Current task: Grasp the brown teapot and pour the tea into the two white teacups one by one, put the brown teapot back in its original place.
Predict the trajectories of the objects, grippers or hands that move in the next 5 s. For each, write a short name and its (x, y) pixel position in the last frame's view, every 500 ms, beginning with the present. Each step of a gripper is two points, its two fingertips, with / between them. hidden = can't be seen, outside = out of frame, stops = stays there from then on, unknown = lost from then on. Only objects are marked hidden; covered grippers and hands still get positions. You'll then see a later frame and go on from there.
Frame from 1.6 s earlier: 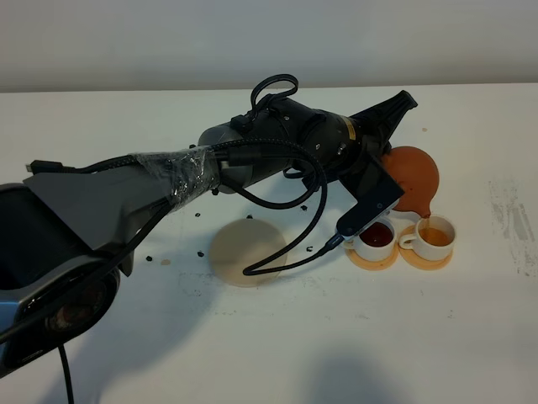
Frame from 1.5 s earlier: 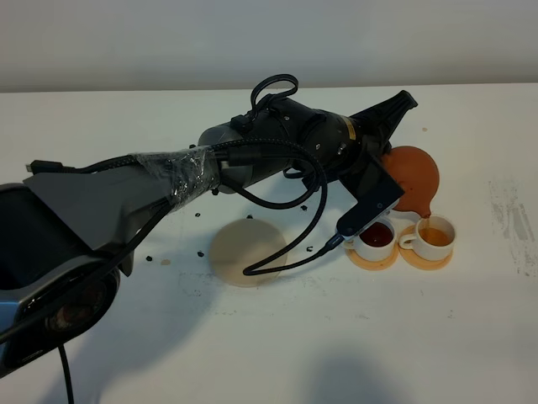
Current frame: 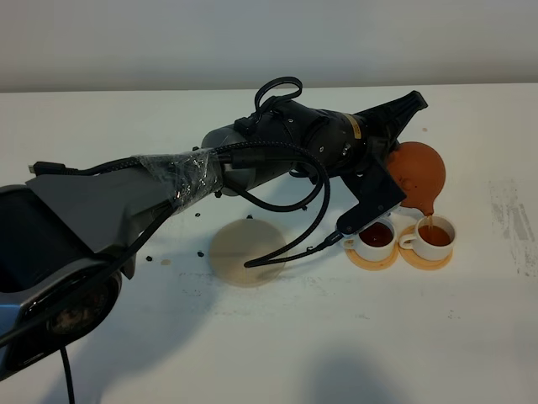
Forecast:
brown teapot: (414, 173) (415, 173) (416, 174) (416, 174) (417, 175) (417, 175) (416, 171) (418, 157) (421, 144) (439, 173) (421, 247)
black robot gripper: (388, 157)/(396, 147) (388, 157)/(397, 147) (389, 157)/(399, 147) (390, 157)/(399, 148) (390, 157)/(400, 148) (391, 157)/(400, 148) (389, 155)/(398, 146) (386, 150)/(392, 139) (383, 144)/(387, 133) (395, 172)/(397, 160) (374, 244)/(376, 232)

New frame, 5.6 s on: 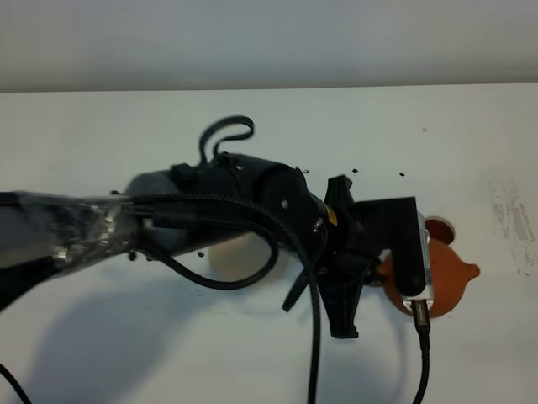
brown teapot: (426, 276) (417, 284) (407, 292) (404, 271) (362, 220) (278, 195) (249, 211) (236, 224) (232, 232) (234, 241) (235, 246)
black robot gripper: (380, 279)/(381, 267) (376, 289)/(375, 277) (372, 299)/(369, 287) (369, 280)/(365, 269) (328, 236)/(323, 225) (251, 218)/(243, 209) (225, 235)/(216, 227) (212, 247)/(204, 240) (208, 254)/(200, 246) (209, 260)/(201, 253) (211, 265)/(203, 257)

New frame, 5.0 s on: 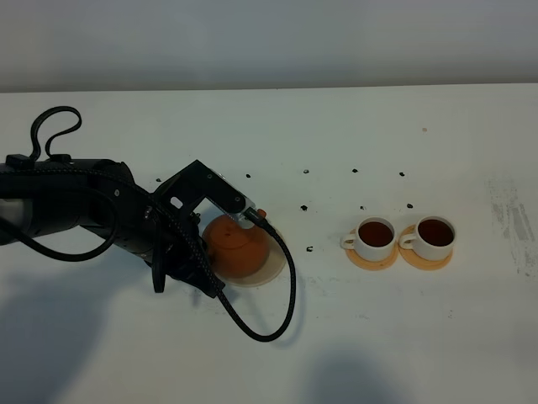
black robot gripper: (211, 265)/(203, 257) (210, 264)/(202, 256) (211, 265)/(203, 256) (214, 267)/(202, 255) (217, 269)/(192, 243) (157, 193)/(142, 165) outside outside outside outside outside

